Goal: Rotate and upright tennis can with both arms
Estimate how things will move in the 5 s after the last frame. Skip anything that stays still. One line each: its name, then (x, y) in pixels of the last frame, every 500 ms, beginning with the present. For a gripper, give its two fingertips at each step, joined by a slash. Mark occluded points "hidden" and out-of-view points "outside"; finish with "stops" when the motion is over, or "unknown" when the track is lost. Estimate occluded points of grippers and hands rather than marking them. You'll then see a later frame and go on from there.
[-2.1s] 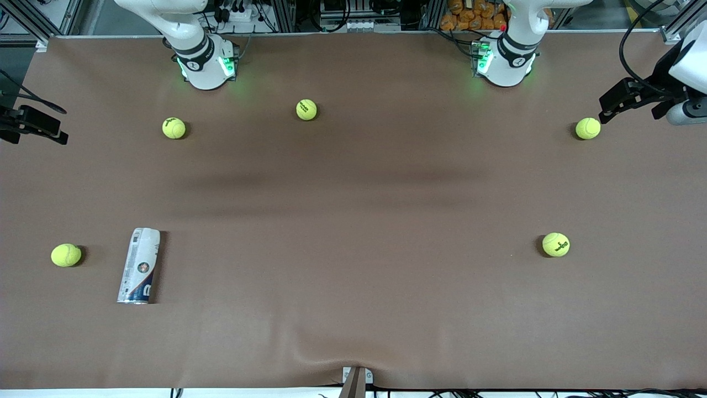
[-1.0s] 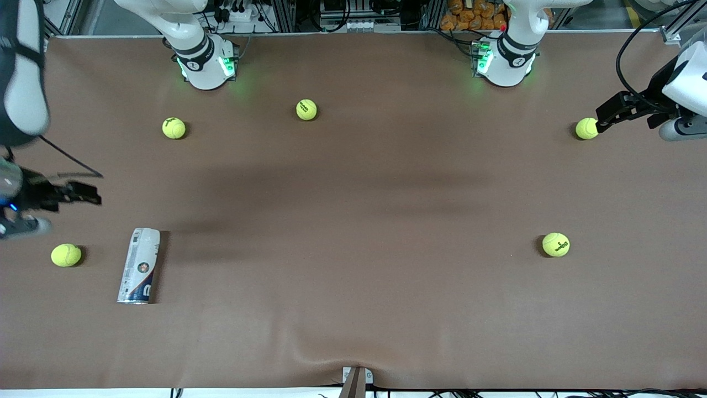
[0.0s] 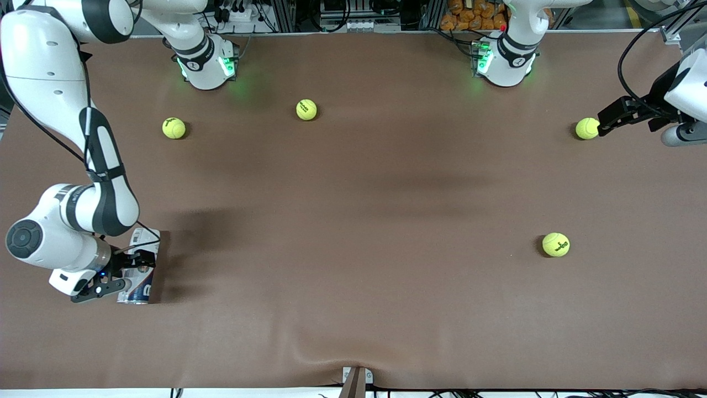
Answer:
white and blue tennis can: (139, 265) (140, 264) (142, 263) (143, 263) (142, 266) (152, 279) (232, 258) (326, 227) (329, 229) (332, 231) (332, 219)
robot's left gripper: (601, 133)/(648, 128) (606, 133)/(653, 127) (605, 135)/(651, 130) (602, 138)/(648, 133) (602, 140)/(648, 135) (601, 141)/(647, 136) (602, 141)/(648, 137) (603, 141)/(649, 137) (599, 146)/(644, 142) (550, 180)/(586, 179) (476, 209)/(499, 206)
robot's right gripper: (121, 274)/(152, 264) (124, 275)/(154, 266) (130, 272)/(158, 261) (132, 271)/(160, 259) (136, 271)/(158, 262) (140, 292)/(160, 271) (250, 279)/(254, 253) (335, 240)/(331, 217) (339, 244)/(334, 218) (337, 234)/(334, 204) (244, 256)/(259, 220)

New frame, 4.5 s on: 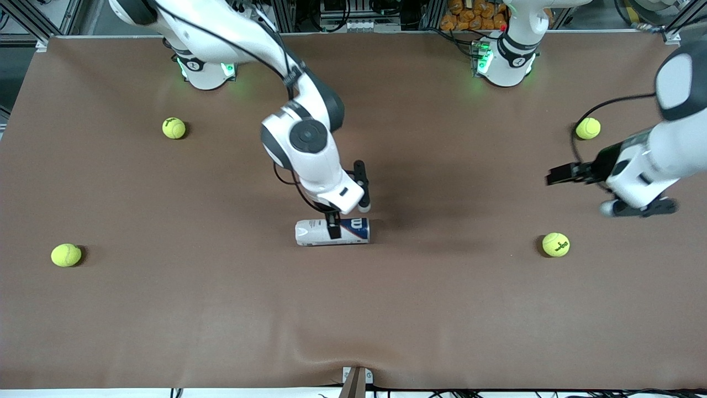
white and blue tennis can: (333, 231) (332, 219) (331, 207) (331, 206) (331, 210) (331, 214) (331, 217) (331, 217) (331, 218) (328, 224) (347, 221)
robot's left gripper: (549, 181)/(585, 179) (475, 209)/(498, 206) (421, 217)/(436, 212) (394, 209)/(405, 205) (384, 203)/(390, 204) (376, 204)/(380, 205) (368, 211)/(371, 212) (363, 213)/(366, 214) (355, 216)/(356, 216) (352, 227)/(352, 227) (365, 224)/(366, 223)
robot's right gripper: (337, 234)/(334, 204) (242, 256)/(257, 220) (135, 245)/(165, 209) (46, 181)/(90, 151) (30, 127)/(76, 115) (30, 110)/(76, 111) (23, 118)/(70, 119) (24, 126)/(70, 128) stops

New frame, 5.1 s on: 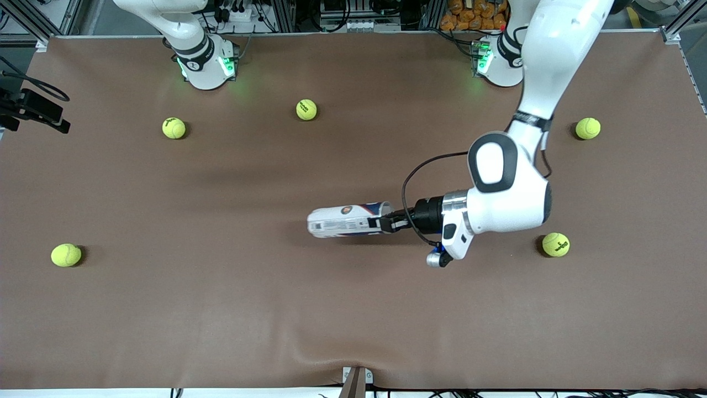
white and blue tennis can: (350, 220) (365, 210) (375, 203) stops
robot's left gripper: (368, 223)/(369, 222) (381, 207)/(382, 207) (365, 193)/(367, 193) (359, 196)/(371, 193) (357, 194)/(392, 185) (450, 202)/(490, 190) (530, 184)/(575, 177) (556, 166)/(601, 164) (575, 160)/(623, 157) (588, 154)/(636, 149) (597, 152)/(644, 145)

